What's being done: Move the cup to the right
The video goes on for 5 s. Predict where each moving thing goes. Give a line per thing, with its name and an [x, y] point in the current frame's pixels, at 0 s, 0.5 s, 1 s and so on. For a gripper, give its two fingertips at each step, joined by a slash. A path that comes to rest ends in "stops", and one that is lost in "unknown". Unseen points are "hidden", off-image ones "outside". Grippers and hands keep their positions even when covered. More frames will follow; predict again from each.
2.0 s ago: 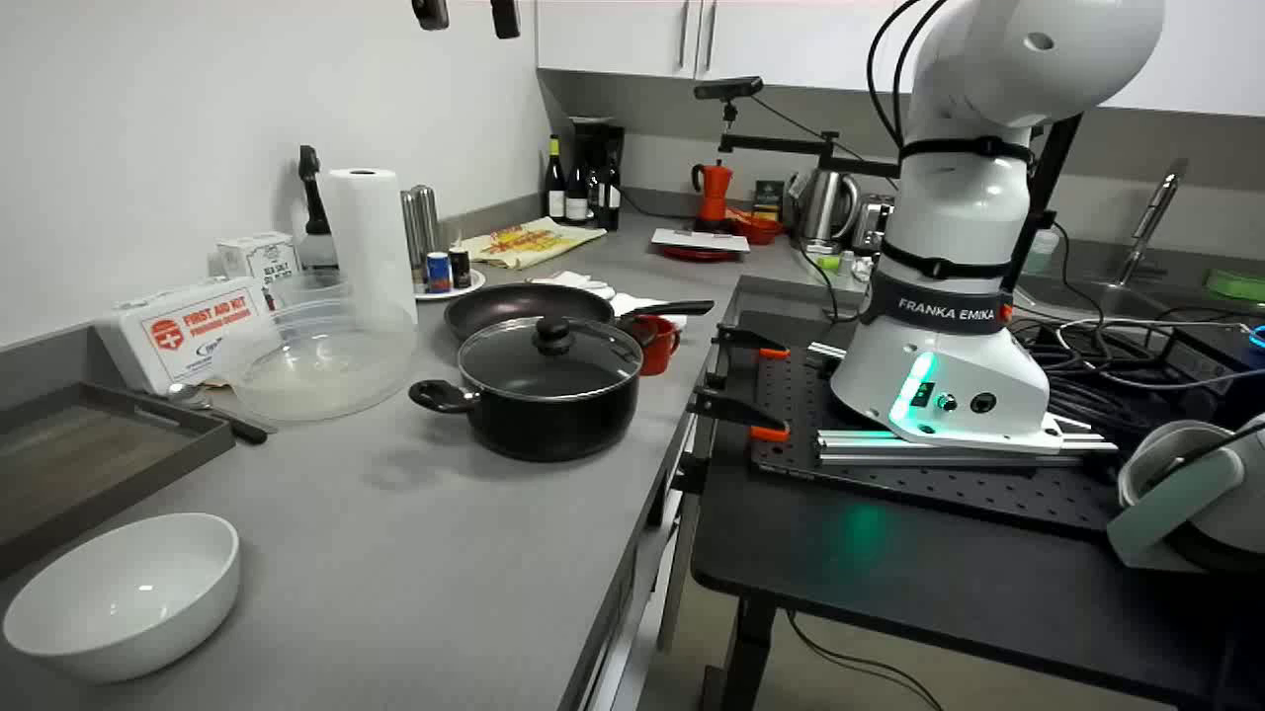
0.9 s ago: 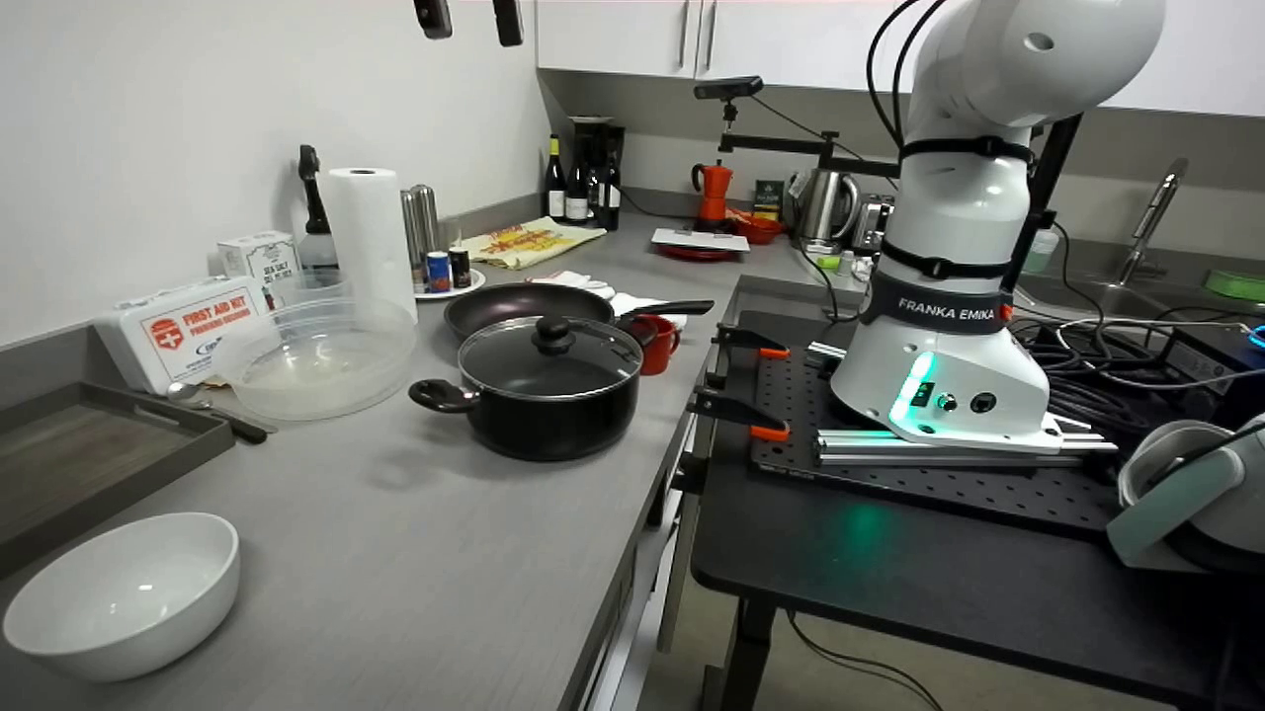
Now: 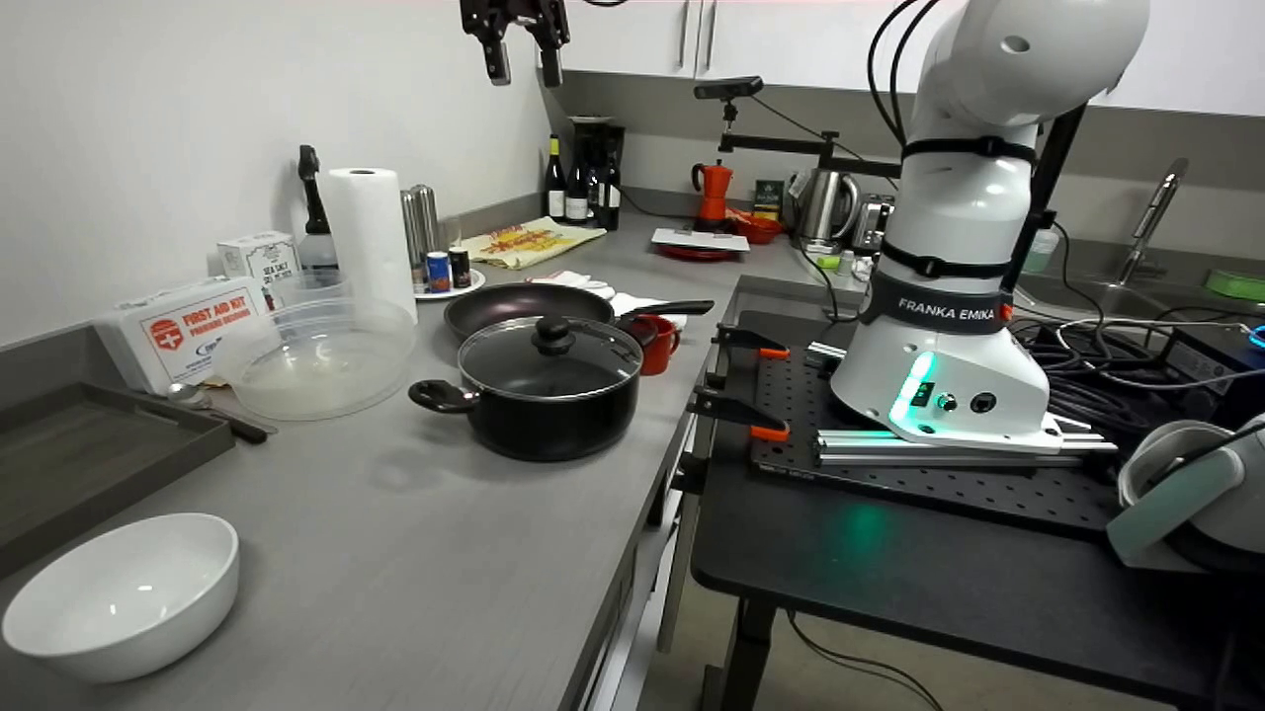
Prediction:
gripper: [551, 88]/[503, 88] [591, 123]/[557, 129] [620, 159]/[595, 173] [629, 197]/[608, 212] [625, 230]/[607, 244] [625, 257]/[607, 268] [613, 279]/[587, 283] [617, 295]/[579, 293] [623, 302]/[577, 297] [638, 312]/[590, 307] [639, 326]/[591, 323]

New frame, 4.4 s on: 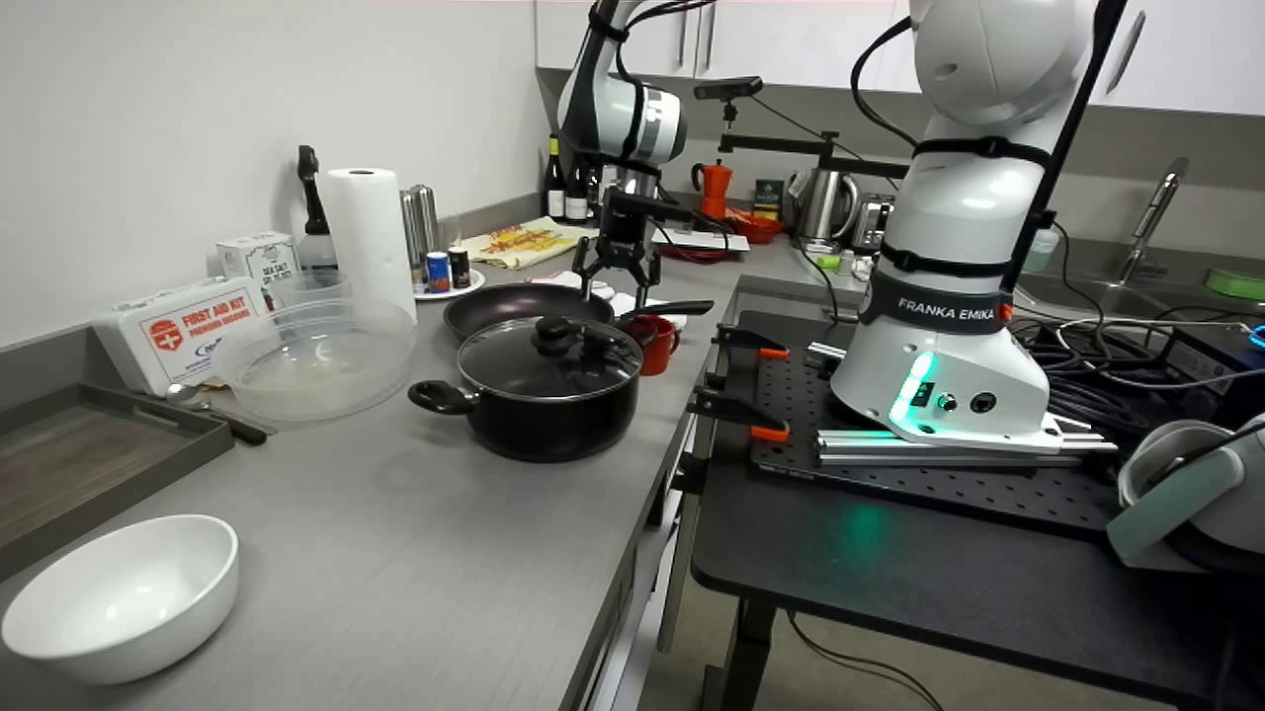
red cup: [650, 344] [650, 344] [650, 344] [650, 344] [644, 346] [643, 344] [650, 333] [660, 301] [662, 267] [640, 230] [618, 193]
gripper: [637, 309]/[589, 304] [639, 324]/[591, 319] [641, 337]/[592, 334] [635, 345]/[600, 343] [619, 346]/[613, 346] [618, 345]/[615, 345] [626, 334]/[622, 333] [636, 305]/[632, 305] [649, 266]/[645, 266] [639, 234]/[636, 235] [606, 198]/[603, 200]

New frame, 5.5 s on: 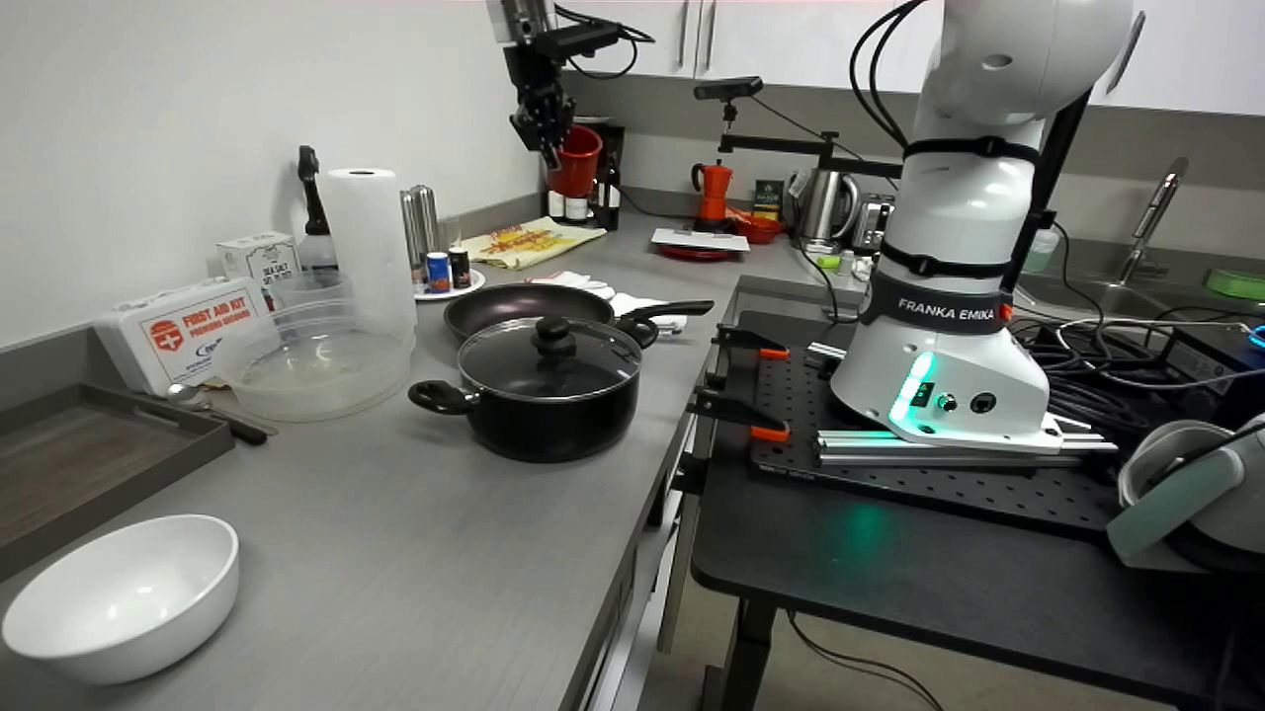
red cup: [573, 162] [527, 151] [482, 164] [443, 190] [412, 223] [400, 269] [411, 304] [411, 337] [408, 357] [403, 365] [406, 383]
gripper: [558, 169]/[556, 171] [515, 157]/[513, 158] [476, 171]/[474, 173] [439, 197]/[438, 199] [412, 231]/[411, 233] [403, 276]/[403, 278] [414, 311]/[414, 314] [415, 346]/[415, 349] [413, 367]/[413, 370] [407, 373]/[407, 376] [412, 392]/[412, 395]

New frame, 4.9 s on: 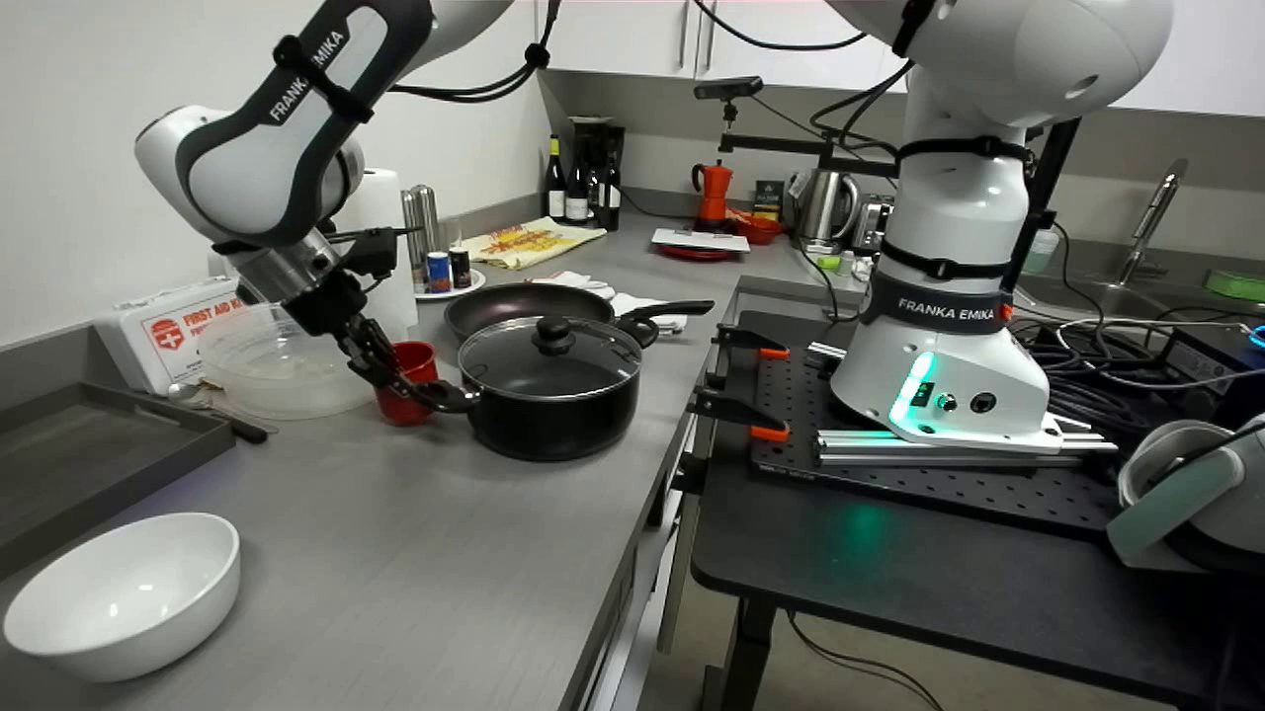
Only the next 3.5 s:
gripper: [411, 391]/[411, 393] [415, 390]/[415, 393] [420, 384]/[420, 386] [424, 381]/[424, 383] [427, 373]/[426, 385] [423, 359]/[422, 385] [417, 345]/[414, 372] [398, 313]/[393, 340]

